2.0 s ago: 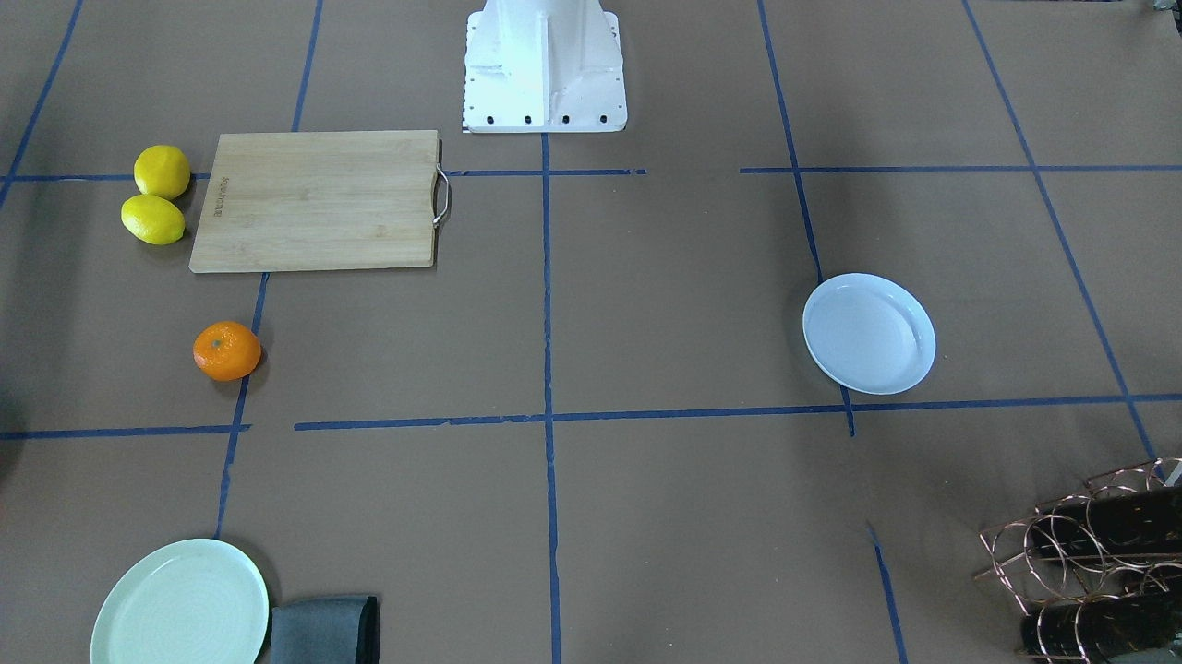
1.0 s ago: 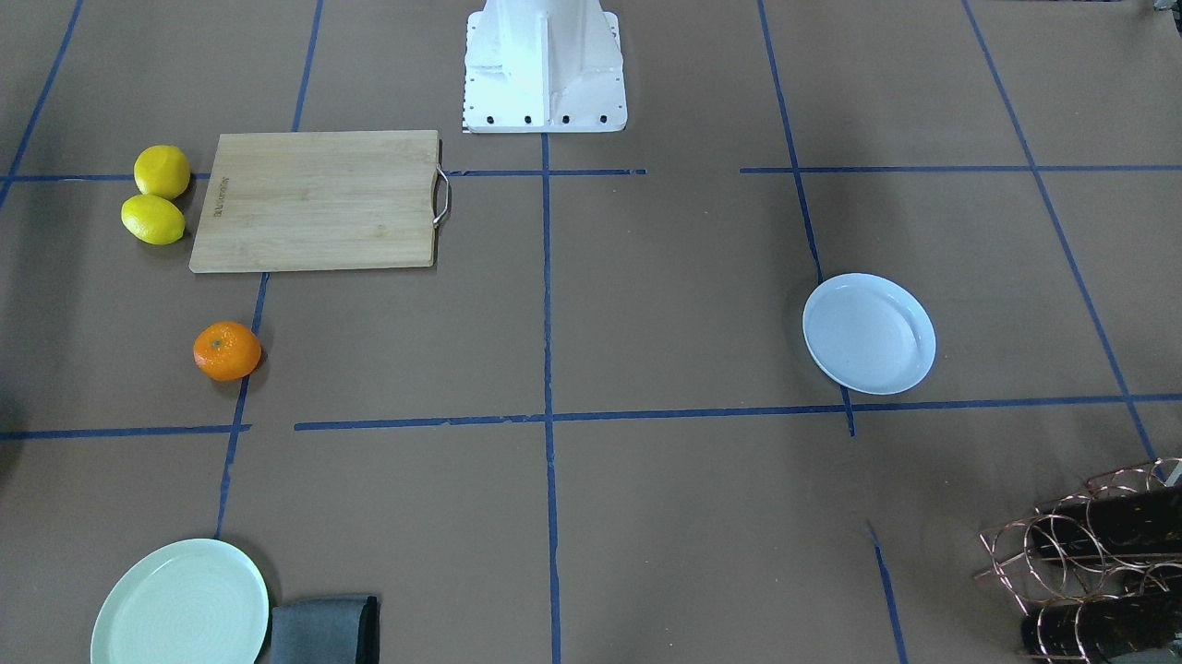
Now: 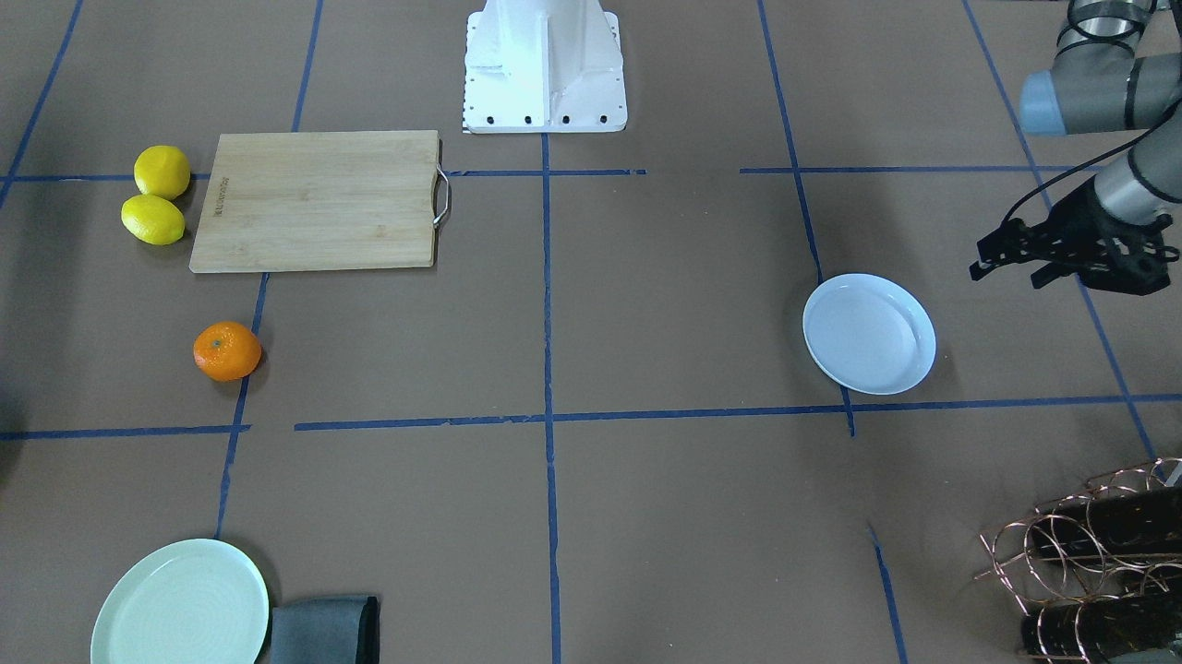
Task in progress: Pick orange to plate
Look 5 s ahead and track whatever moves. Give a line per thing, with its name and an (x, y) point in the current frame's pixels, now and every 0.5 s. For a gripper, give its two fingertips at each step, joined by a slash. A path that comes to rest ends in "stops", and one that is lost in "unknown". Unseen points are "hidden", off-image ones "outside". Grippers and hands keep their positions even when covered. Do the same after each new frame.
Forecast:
pale blue plate: (868, 334) (868, 334) (868, 334) (819, 327) (703, 311) (598, 304) (527, 303) (530, 306) (543, 312) stops
robot's left gripper: (1022, 282)/(966, 274) (954, 303)/(904, 301) (934, 314)/(889, 314) (898, 315)/(895, 315) (785, 308)/(783, 308) (623, 295)/(621, 295) (586, 295)/(585, 295) (590, 298)/(589, 298) (605, 303)/(603, 303) (625, 292)/(587, 290) (635, 286)/(586, 282)
robot's right gripper: outside outside outside outside outside outside outside (9, 302)/outside (65, 300)/outside (169, 318)/(96, 333) (227, 334)/(157, 338)

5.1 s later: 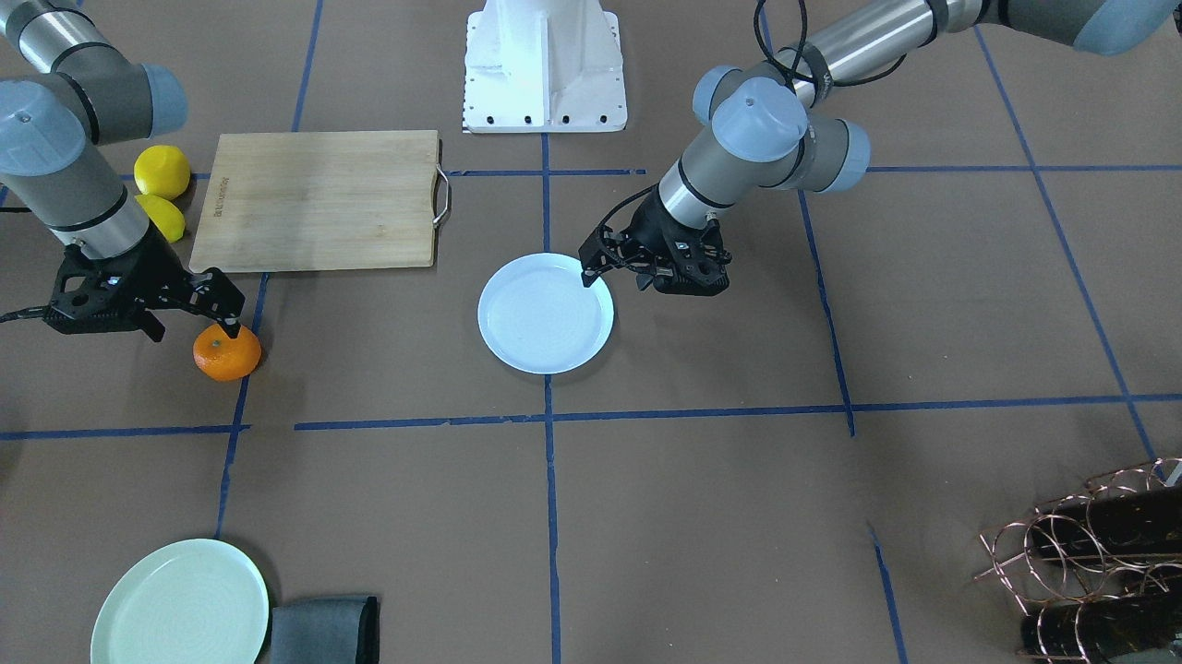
orange: (227, 350) (227, 350) (227, 351) (226, 352) (225, 352) (339, 336) (452, 319) (521, 311) (530, 312) (537, 314) (540, 314)
robot's left gripper: (635, 285)/(585, 281) (636, 287)/(586, 283) (637, 287)/(587, 283) (636, 286)/(585, 281) (633, 281)/(582, 276) (662, 252)/(611, 240) (798, 255)/(748, 240) (840, 255)/(789, 239) stops
robot's right gripper: (234, 336)/(164, 339) (250, 337)/(181, 339) (260, 344)/(191, 346) (263, 359)/(195, 360) (260, 363)/(200, 363) (304, 348)/(247, 349) (473, 324)/(420, 321) (562, 329)/(511, 324) stops

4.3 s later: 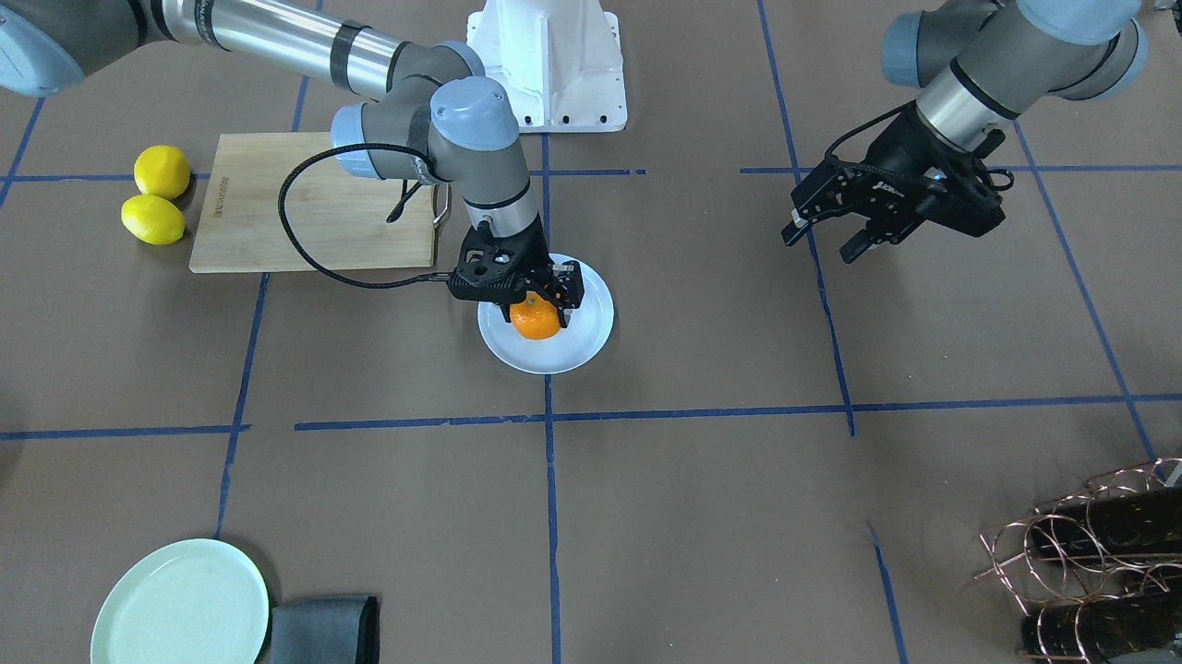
robot's left gripper: (839, 256)/(786, 238) (840, 258)/(787, 241) (839, 257)/(786, 240) (845, 256)/(791, 238) (917, 269)/(858, 246) (1161, 267)/(1088, 241) outside outside outside outside outside
robot's right gripper: (565, 328)/(515, 323) (567, 327)/(517, 322) (575, 319)/(515, 314) (535, 286)/(473, 286) (345, 298)/(281, 296) (33, 310)/outside outside outside outside stops

